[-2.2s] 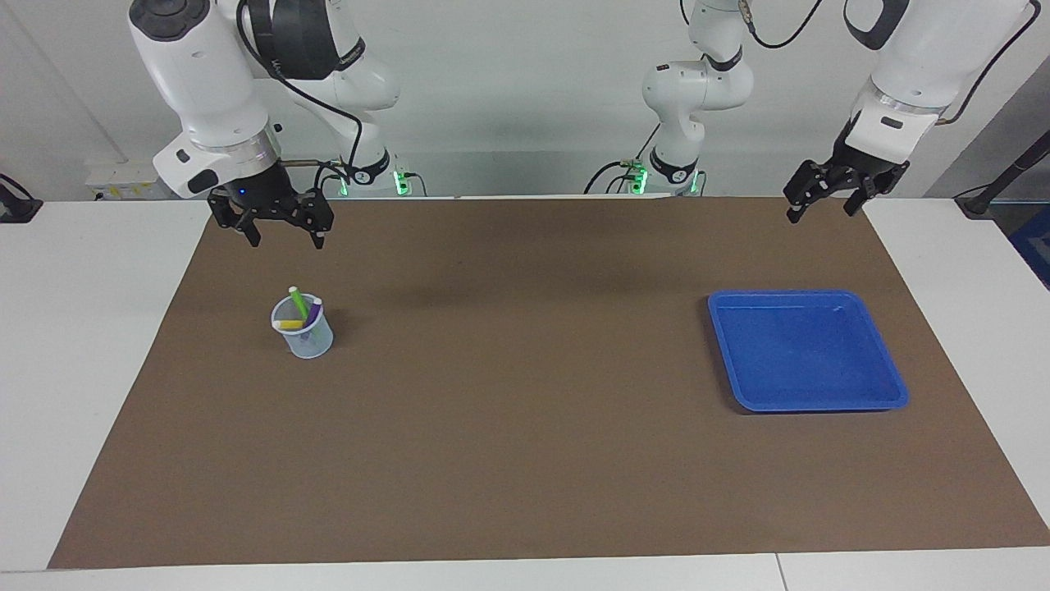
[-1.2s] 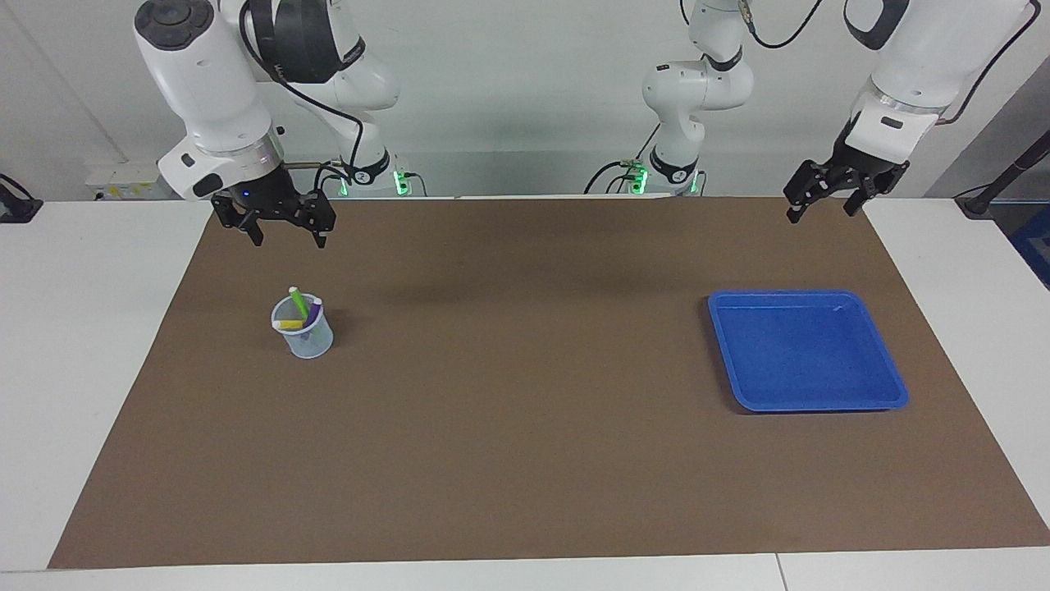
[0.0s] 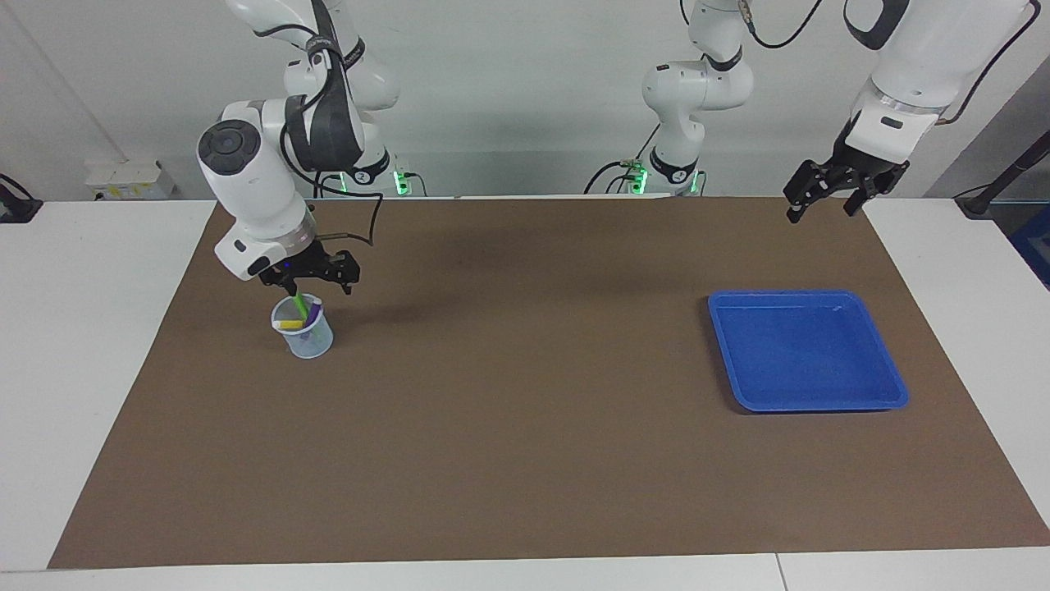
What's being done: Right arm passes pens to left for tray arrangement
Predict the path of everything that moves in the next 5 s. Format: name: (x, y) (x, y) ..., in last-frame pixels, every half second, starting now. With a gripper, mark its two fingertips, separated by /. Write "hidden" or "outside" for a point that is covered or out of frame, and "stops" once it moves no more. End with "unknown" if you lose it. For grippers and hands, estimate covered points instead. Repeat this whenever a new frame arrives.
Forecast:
purple pen: (310, 325) (310, 325) (310, 325) (310, 325) (310, 325) (310, 325) (309, 325) (308, 323) (303, 315) (294, 295) (358, 278)
robot's left gripper: (796, 218)/(848, 211) (796, 218)/(848, 211) (796, 218)/(848, 211) (796, 218)/(848, 211) (796, 218)/(848, 211) (796, 218)/(848, 211) (796, 218)/(848, 211) (796, 218)/(848, 211) (796, 218)/(848, 211) (796, 219)/(848, 211) (780, 226)/(828, 218)
robot's right gripper: (296, 292)/(347, 291) (303, 299)/(348, 298) (306, 303)/(350, 302) (311, 306)/(343, 304) (301, 311)/(332, 308) (304, 312)/(329, 310) (307, 311)/(322, 309) (304, 309)/(317, 307) (290, 298)/(300, 297) (281, 267)/(292, 264) (344, 247)/(354, 243)

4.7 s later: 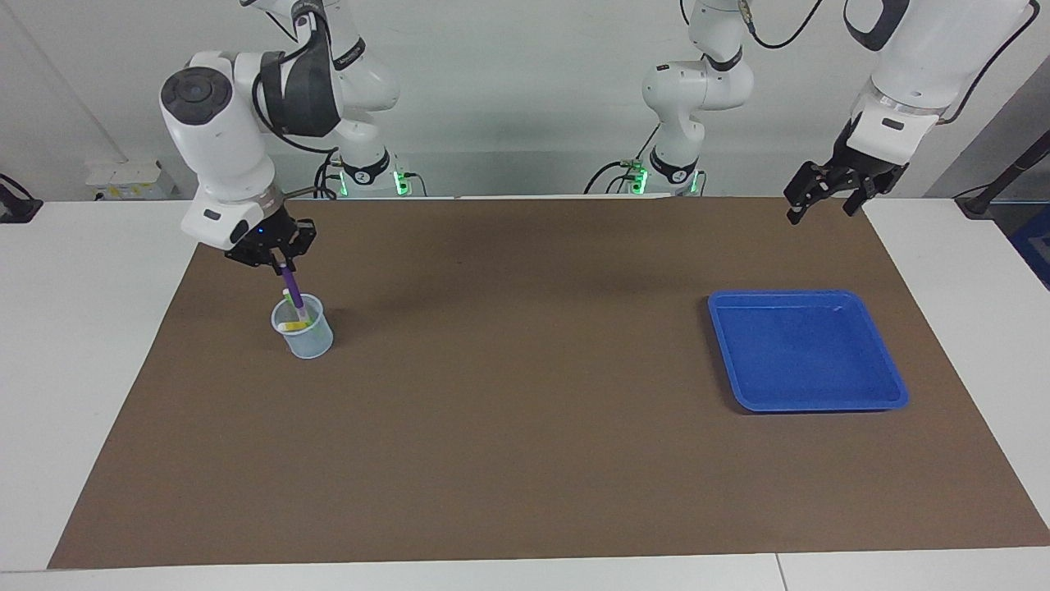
purple pen: (294, 292) (400, 269) (474, 266) (516, 271) (581, 259) (596, 248) stops
robot's left gripper: (795, 220)/(846, 211) (759, 234)/(804, 228) (707, 243)/(736, 237) (669, 239)/(686, 236) (622, 228)/(636, 227) (619, 240)/(623, 237) (614, 262)/(608, 255) (602, 265)/(596, 259) (599, 262)/(596, 258) stops
robot's right gripper: (295, 252)/(306, 249) (376, 245)/(386, 241) (470, 238)/(480, 235) (522, 244)/(531, 242) (568, 229)/(577, 228) (583, 220)/(591, 219) (585, 218)/(594, 217) (586, 218)/(594, 217) (586, 218)/(594, 217) (588, 216)/(596, 215) (578, 214)/(596, 212)

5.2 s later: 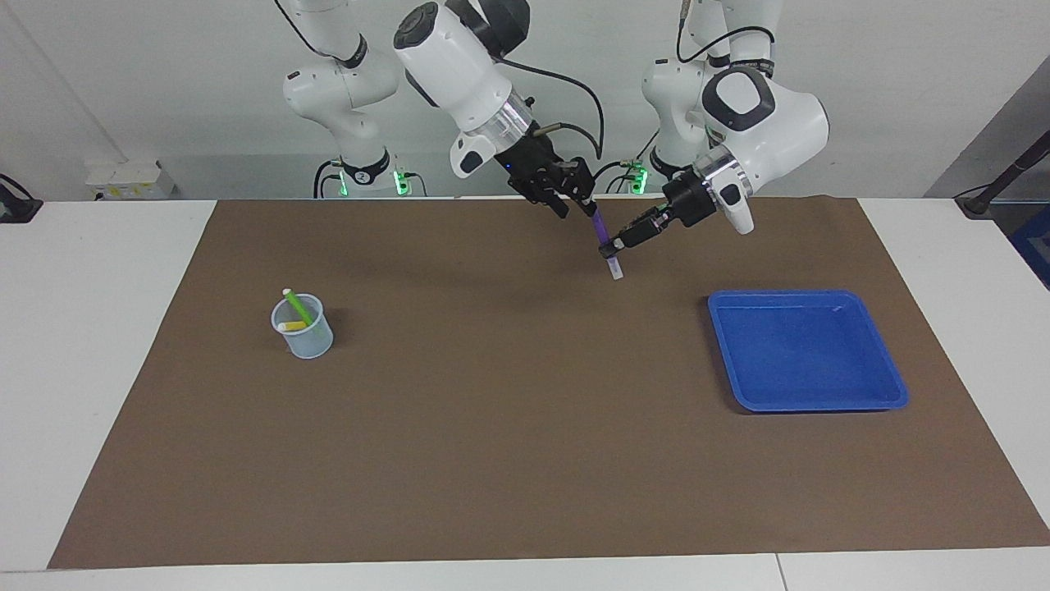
purple pen: (605, 241) (641, 235) (675, 241) (720, 254) (743, 275) (758, 304) (764, 333) (768, 347) (764, 351) stops
yellow pen: (297, 328) (297, 328) (297, 328) (297, 328) (297, 328) (297, 328) (297, 328) (297, 328) (297, 328) (297, 327) (299, 306)
robot's left gripper: (605, 251)/(606, 250) (637, 248)/(640, 247) (670, 254)/(676, 255) (716, 264)/(724, 265) (737, 283)/(745, 284) (753, 313)/(760, 314) (761, 343)/(769, 343) (765, 358)/(773, 359) (760, 363)/(768, 364) (759, 368)/(766, 368) (747, 365)/(777, 367)
robot's right gripper: (549, 216)/(581, 214) (415, 241)/(465, 230) (327, 264)/(381, 250) (259, 288)/(314, 273) (254, 316)/(307, 304) (259, 328)/(308, 320) (271, 329)/(301, 325) (276, 329)/(297, 326) (274, 334)/(293, 331) (280, 333)/(290, 332) (279, 310)/(290, 308)

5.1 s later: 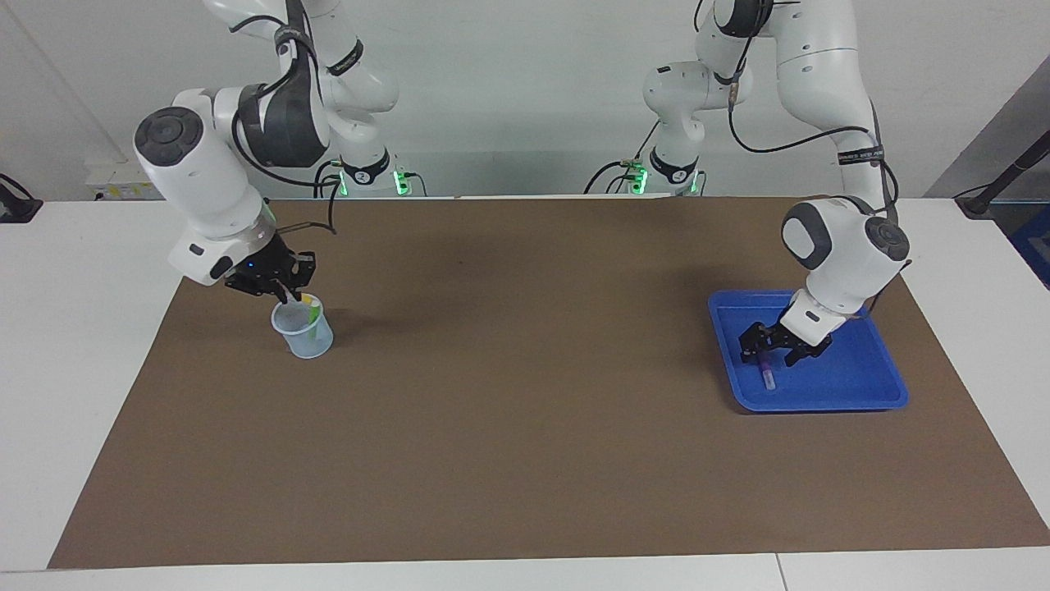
yellow pen: (300, 299) (336, 271) (417, 259) (491, 261) (543, 273) (578, 288) (598, 291) (604, 291) (605, 291) stops
robot's left gripper: (745, 362)/(783, 365) (744, 358)/(784, 361) (738, 348)/(771, 348) (719, 334)/(740, 328) (704, 323)/(709, 308) (690, 321)/(675, 302) (640, 314)/(626, 289) (615, 311)/(603, 284) (605, 304)/(601, 294) stops
robot's right gripper: (286, 301)/(296, 299) (324, 270)/(335, 267) (398, 258)/(408, 257) (466, 257)/(475, 258) (516, 264)/(523, 266) (541, 273)/(547, 275) (562, 285)/(566, 286) (573, 279)/(578, 280) stops

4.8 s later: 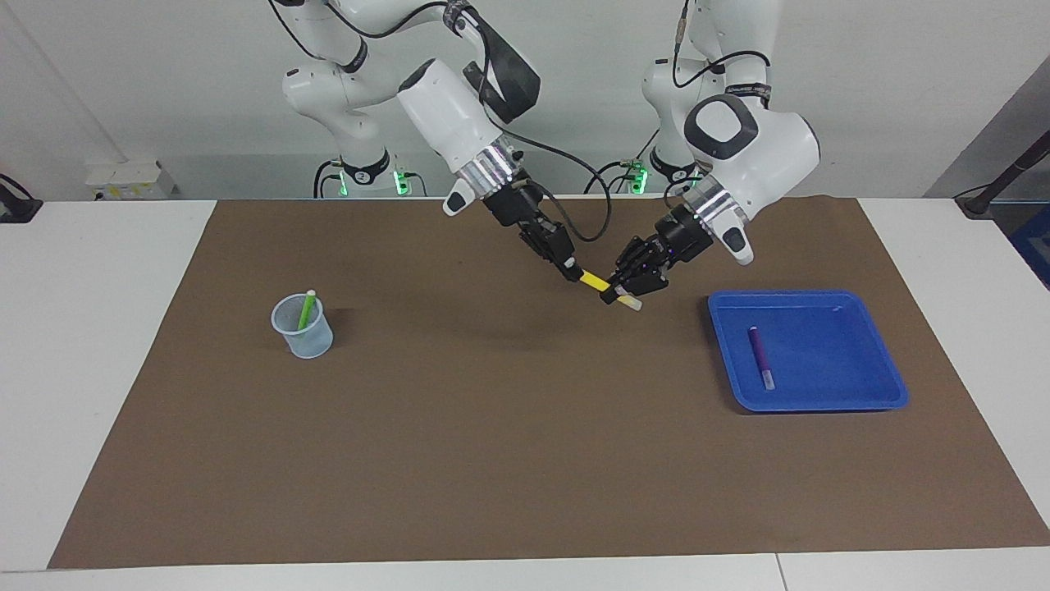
yellow pen: (607, 291) (615, 279) (637, 269) (688, 261) (737, 263) (775, 268) (792, 288) (801, 317) (804, 333) (801, 342) (799, 345)
robot's left gripper: (605, 300)/(603, 295) (615, 292)/(613, 287) (633, 280)/(634, 277) (681, 271)/(685, 270) (730, 270)/(737, 270) (767, 274)/(774, 275) (787, 297)/(795, 297) (797, 322)/(804, 323) (798, 340)/(806, 340) (795, 349)/(802, 349) (794, 351)/(806, 351)
robot's right gripper: (574, 278)/(579, 279) (564, 277)/(577, 281) (477, 264)/(514, 268) (392, 255)/(439, 260) (320, 264)/(370, 263) (300, 283)/(348, 279) (291, 291)/(332, 286) (295, 294)/(330, 290) (288, 296)/(321, 292) (292, 297)/(316, 294) (296, 298)/(314, 296)

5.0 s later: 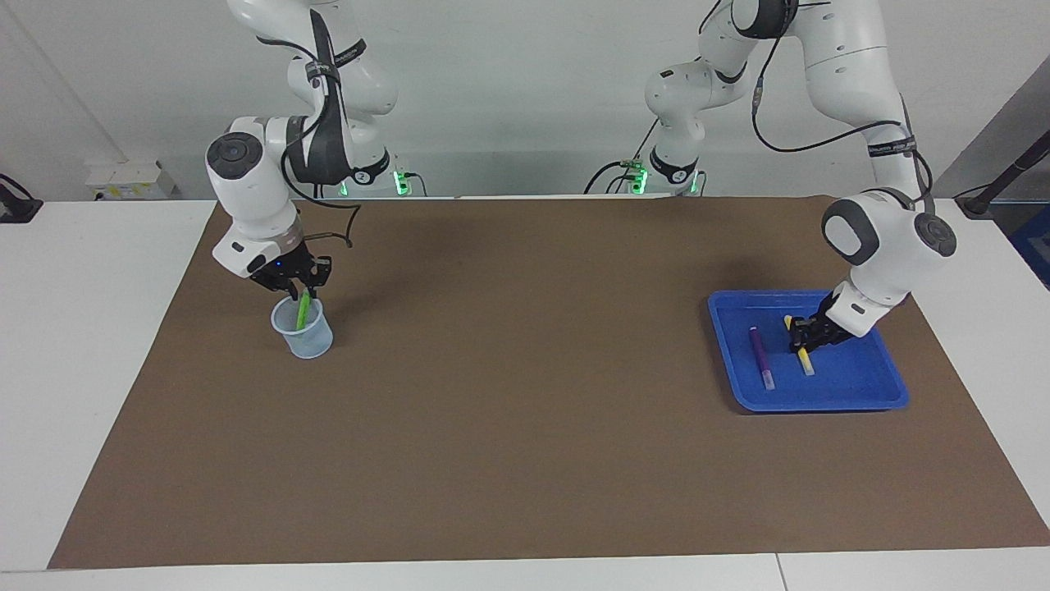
green pen: (302, 320) (302, 318) (295, 315) (289, 305) (306, 284) (366, 278) (426, 280) (477, 287) (519, 301) (545, 302) (551, 303)
robot's left gripper: (794, 351)/(805, 351) (786, 350)/(819, 350) (790, 346)/(826, 347) (789, 344)/(823, 341) (772, 345)/(798, 334) (755, 336)/(768, 320) (724, 327)/(730, 307) (668, 320)/(670, 299) (602, 315)/(606, 292) (570, 313)/(572, 291) (568, 312)/(564, 291)
robot's right gripper: (295, 298)/(314, 296) (294, 298)/(303, 296) (285, 297)/(295, 295) (276, 282)/(286, 280) (289, 259)/(300, 256) (346, 251)/(356, 247) (415, 250)/(425, 248) (467, 255)/(475, 253) (518, 274)/(527, 273) (541, 273)/(549, 271) (543, 273)/(552, 271)

